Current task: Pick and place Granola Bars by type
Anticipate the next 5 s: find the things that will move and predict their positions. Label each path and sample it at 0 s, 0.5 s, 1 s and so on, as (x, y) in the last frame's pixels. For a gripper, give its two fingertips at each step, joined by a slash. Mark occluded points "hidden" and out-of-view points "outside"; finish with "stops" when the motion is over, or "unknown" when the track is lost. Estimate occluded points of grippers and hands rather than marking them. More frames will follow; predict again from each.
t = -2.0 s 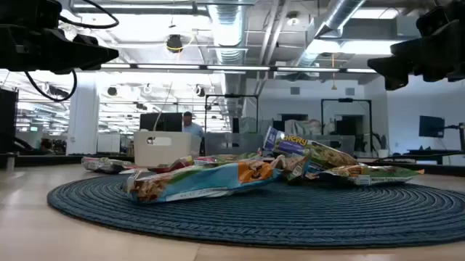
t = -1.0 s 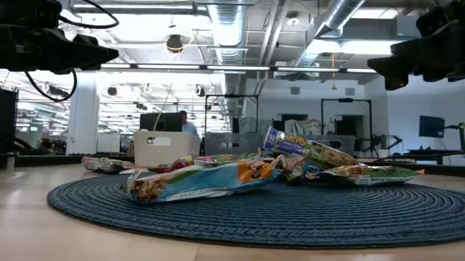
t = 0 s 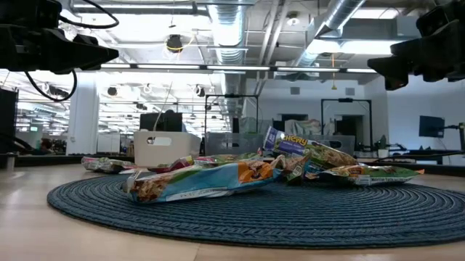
robot's left gripper: (117, 55)/(108, 55) (117, 55)/(108, 55) (117, 55)/(108, 55) (117, 55)/(108, 55) (117, 56)/(108, 55) (117, 55)/(108, 55) (117, 55)/(108, 55) (123, 57)/(117, 60) (89, 30)/(67, 24) outside outside
robot's right gripper: (389, 53)/(368, 65) (389, 53)/(368, 65) (389, 53)/(368, 65) (389, 53)/(368, 65) (389, 53)/(368, 65) (389, 53)/(368, 65) (389, 53)/(368, 65) (388, 50)/(368, 67) (381, 29)/(364, 48) (400, 5)/(375, 24) (377, 8)/(361, 18)

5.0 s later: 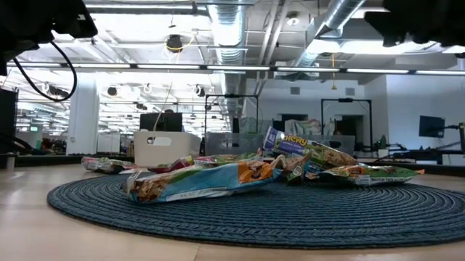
red and white granola bar: hidden hidden hidden hidden (336, 144) (311, 99) (309, 105) hidden hidden hidden hidden
robot's left gripper: outside (105, 11)/(94, 13) (108, 16)/(98, 16) (112, 20)/(103, 21) (113, 21)/(104, 21) (113, 21)/(104, 21) (113, 21)/(104, 22) (114, 22)/(105, 23) (116, 26)/(108, 26) (115, 30)/(106, 29) (129, 54)/(119, 53)
robot's right gripper: (377, 8)/(361, 18) (330, 109)/(322, 107) (342, 167)/(331, 163) (348, 175)/(341, 172) (339, 158)/(338, 158) (305, 96)/(305, 96) (306, 106)/(307, 106) (310, 138)/(313, 138) (299, 122)/(305, 121) (295, 123)/(287, 123) (284, 112)/(277, 110)

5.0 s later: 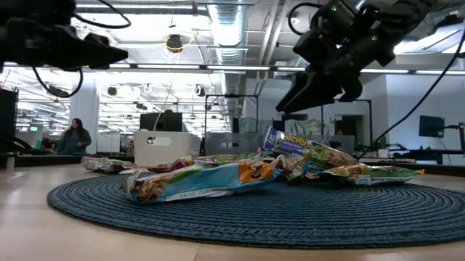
blue granola bar: hidden hidden hidden hidden hidden hidden hidden hidden hidden (237, 119) (231, 94)
purple Chewy granola bar: (310, 149) (310, 149) (310, 149) (310, 149) (310, 149) (310, 149) (318, 150) (325, 150) stops
teal and orange granola bar: (292, 167) (292, 167) (292, 167) (292, 167) (292, 167) (292, 167) (300, 168) (306, 168) stops
light blue and orange granola bar: (204, 181) (204, 181) (204, 181) (204, 181) (204, 181) (204, 181) (214, 180) (221, 180) stops
green and orange granola bar: (369, 175) (369, 175) (369, 175) (369, 175) (369, 175) (369, 175) (379, 175) (387, 175) stops
light blue granola bar: (331, 171) (331, 171) (331, 171) (331, 171) (331, 171) (331, 171) (340, 171) (347, 171) stops
dark red granola bar: (171, 167) (171, 167) (171, 167) (171, 167) (171, 167) (171, 167) (183, 168) (192, 169) stops
green and pink granola bar: (228, 161) (228, 161) (228, 161) (228, 161) (228, 161) (228, 161) (239, 161) (248, 160) stops
round blue woven placemat: (267, 208) (267, 208) (267, 208) (267, 208) (267, 208) (267, 208) (279, 206) (288, 204) stops
robot's left gripper: (129, 54)/(119, 53) (187, 89)/(179, 90) (230, 130)/(219, 133) (231, 138)/(222, 142) (214, 150)/(198, 156) (216, 156)/(199, 162) (233, 167)/(218, 177) (224, 173)/(221, 174) (227, 166)/(227, 166) (243, 106)/(243, 106) (220, 101)/(220, 101)
robot's right gripper: (284, 112)/(277, 110) (283, 116)/(278, 113) (293, 124)/(289, 120) (314, 129)/(312, 125) stops

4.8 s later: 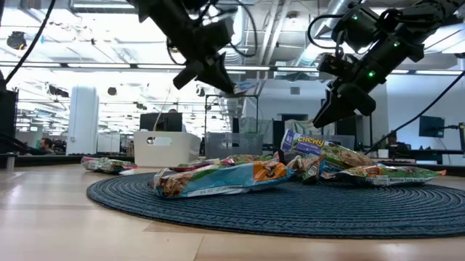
blue granola bar: (238, 88) (219, 101) (209, 114) (230, 124) hidden hidden hidden hidden hidden hidden hidden
purple Chewy granola bar: (327, 150) (327, 150) (327, 150) (327, 150) (327, 150) (327, 150) (327, 150) (326, 152) (324, 151) (309, 144) (275, 130)
robot's left gripper: (231, 93)/(231, 93) (186, 112)/(186, 112) (218, 110)/(218, 110) (231, 118)/(230, 122) (226, 104)/(222, 110) (201, 121)/(186, 120) (192, 134)/(175, 135) (192, 135)/(175, 137) (192, 135)/(175, 137) (192, 138)/(178, 141) (175, 141)/(165, 145)
robot's right gripper: (315, 127)/(314, 124) (315, 127)/(314, 124) (311, 123)/(310, 120) (311, 123)/(310, 120) (312, 119)/(307, 118) (318, 95)/(308, 96) (327, 98)/(318, 101) (324, 142)/(316, 143) (328, 152)/(319, 154) (305, 133)/(304, 133) (250, 80)/(250, 80)

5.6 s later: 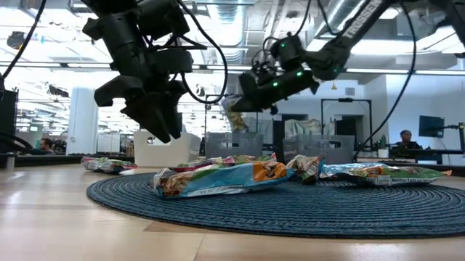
teal and orange granola bar: (307, 168) (307, 168) (307, 168) (307, 168) (302, 167) (294, 165) (290, 164) (292, 165) (307, 168) (313, 167) (313, 162)
green and pink granola bar: (247, 162) (247, 162) (247, 162) (247, 162) (244, 162) (238, 163) stops
robot's left gripper: (178, 138)/(168, 142) (176, 139)/(166, 143) (181, 137)/(171, 140) (209, 117)/(190, 117) (213, 132)/(198, 136) (206, 139)/(192, 144) (232, 113)/(220, 118) (277, 121)/(264, 132) (301, 152)/(285, 162) (307, 162)/(292, 172) (294, 168)/(294, 168)
robot's right gripper: (231, 111)/(231, 111) (230, 109)/(236, 111) (280, 102)/(278, 104) (325, 130)/(314, 131) (316, 141)/(307, 141) (305, 168)/(296, 165) (291, 145)/(286, 141) (322, 159)/(320, 155) (328, 153)/(326, 150) stops

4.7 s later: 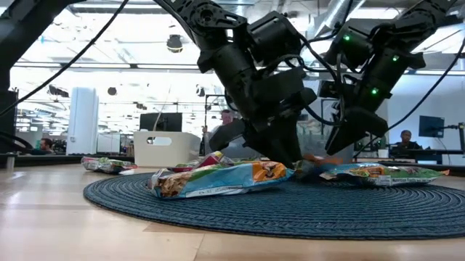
teal and orange granola bar: (315, 167) (311, 159) (256, 107) (197, 112) (175, 128) hidden hidden hidden hidden hidden hidden
light blue and orange granola bar: (221, 180) (232, 178) stops
green and orange granola bar: (393, 175) (382, 174) stops
light blue granola bar: (347, 171) (338, 170) stops
robot's left gripper: (300, 166)/(293, 171) (288, 158)/(288, 158) (237, 103)/(237, 103) (177, 101)/(177, 101) (166, 127)/(166, 127) (165, 129)/(165, 129) (164, 127)/(161, 129) (173, 107)/(170, 110) (184, 64)/(179, 65) (170, 74)/(164, 77) (172, 65)/(167, 68)
robot's right gripper: (329, 154)/(327, 150) (329, 154)/(327, 150) (328, 153)/(326, 150) (324, 151)/(323, 147) (323, 150)/(322, 147) (323, 151)/(322, 148) (321, 149)/(319, 146) (302, 132)/(298, 128) (276, 111)/(268, 108) (252, 146)/(240, 143) (247, 162)/(235, 159)

